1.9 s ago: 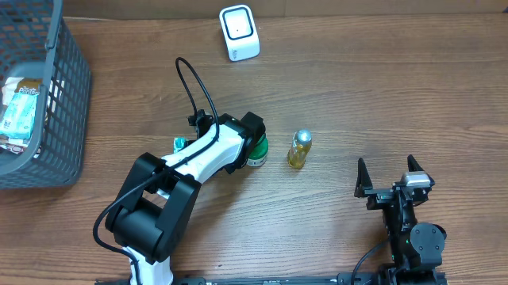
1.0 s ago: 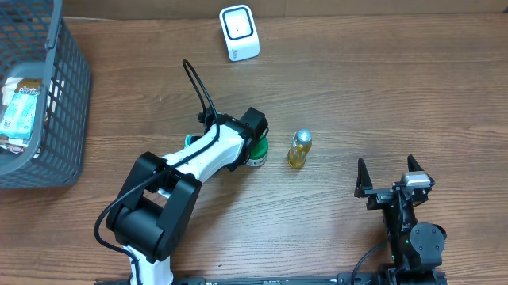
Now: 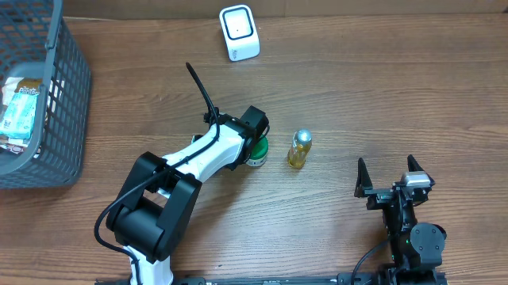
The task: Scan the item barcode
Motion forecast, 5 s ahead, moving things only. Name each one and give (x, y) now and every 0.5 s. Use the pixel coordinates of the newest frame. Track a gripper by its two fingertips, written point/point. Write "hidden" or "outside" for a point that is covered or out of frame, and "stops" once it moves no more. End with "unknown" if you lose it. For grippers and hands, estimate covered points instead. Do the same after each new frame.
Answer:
small teal and white box: (202, 150) (202, 150) hidden hidden hidden (204, 154) (205, 154) (207, 154) (210, 154) (214, 153) (220, 153)
robot's left gripper: (193, 152)/(198, 153) (193, 152)/(198, 153) (197, 152)/(204, 153) (197, 153)/(205, 154) (202, 143)/(221, 147) (186, 135)/(218, 137) (195, 156)/(227, 161) (200, 157)/(224, 159) (203, 158)/(219, 160) (208, 153)/(218, 153) (221, 155)/(230, 154)

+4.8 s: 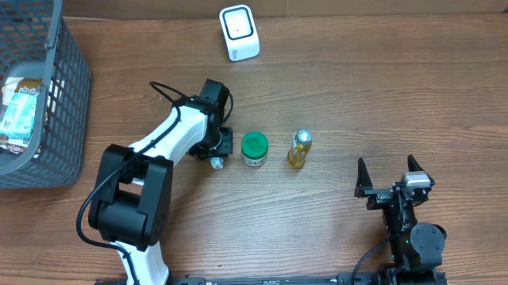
small teal and white box: (216, 152) (225, 154) stops
robot's left gripper: (215, 153)/(224, 153) (222, 155)/(232, 154) (217, 155)/(237, 153) (204, 119)/(225, 115) (201, 95)/(201, 95) (197, 150)/(197, 150) (193, 122)/(193, 122) outside outside/(1, 31) outside/(17, 95) (5, 117)/(47, 112)

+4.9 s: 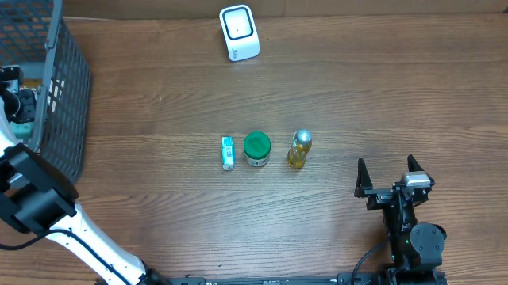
flat teal packet: (19, 115) (19, 115) (21, 114) (22, 113) (15, 103) (16, 81) (44, 63) (113, 73) (190, 136) (196, 146) (196, 147)
brown and cream snack pouch: (16, 115) (16, 115) (16, 115) (16, 115) (12, 106) (20, 87) (55, 70) (121, 83) (190, 133) (189, 147) (184, 152)
robot's left gripper: (6, 119)/(48, 112) outside/(40, 109) (4, 124)/(46, 123) (11, 128)/(38, 127) (20, 128)/(31, 127) outside (1, 54)/(12, 50) (126, 97)/(133, 96) (191, 141)/(197, 140) (192, 155)/(200, 154) (184, 158)/(206, 155)

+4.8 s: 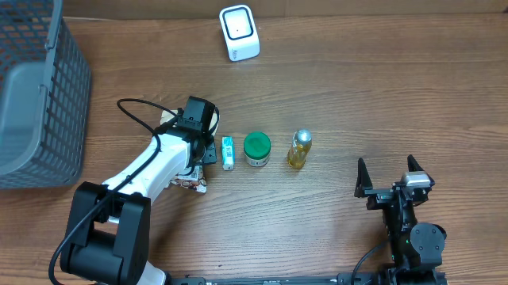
brown and cream snack pouch: (184, 150) (183, 154) (183, 155) (183, 155) (181, 156) (179, 157) (177, 157) (168, 157) (160, 157) stops
robot's left gripper: (186, 156)/(205, 154) (181, 157)/(207, 154) (178, 150)/(207, 147) (178, 150)/(207, 146) (185, 155)/(201, 153) (184, 141)/(196, 140) (192, 154)/(203, 153) (176, 159)/(188, 158) (181, 155)/(196, 155) (192, 151)/(198, 151) (185, 155)/(193, 155)

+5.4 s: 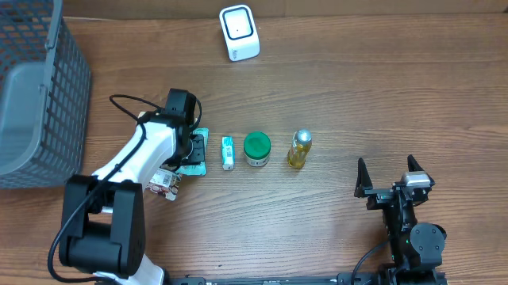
robot's left gripper: (184, 159)/(194, 158) (182, 162)/(195, 161) (181, 146)/(196, 144) (182, 154)/(198, 152) (182, 164)/(198, 162) (179, 165)/(192, 163) (182, 165)/(192, 163) (183, 173)/(195, 170) (183, 172)/(198, 169) (178, 143)/(198, 139) (187, 158)/(205, 155)

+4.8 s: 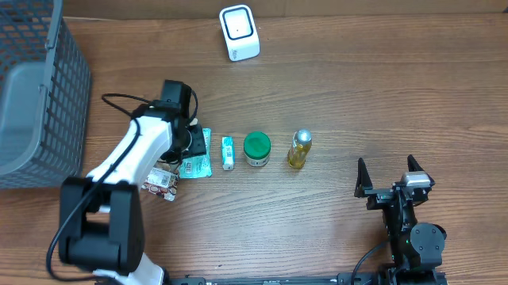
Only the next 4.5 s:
robot's left gripper: (184, 154)/(201, 150) (186, 154)/(205, 150) (136, 113)/(176, 102) (123, 113)/(163, 102) stops
robot's right gripper: (363, 161)/(407, 156) (363, 161)/(407, 156) (363, 161)/(407, 156) (363, 161)/(407, 156) (363, 161)/(407, 156) (363, 161)/(407, 156) (363, 161)/(407, 156) (363, 160)/(407, 156) (361, 161)/(405, 156) (352, 164)/(394, 154)

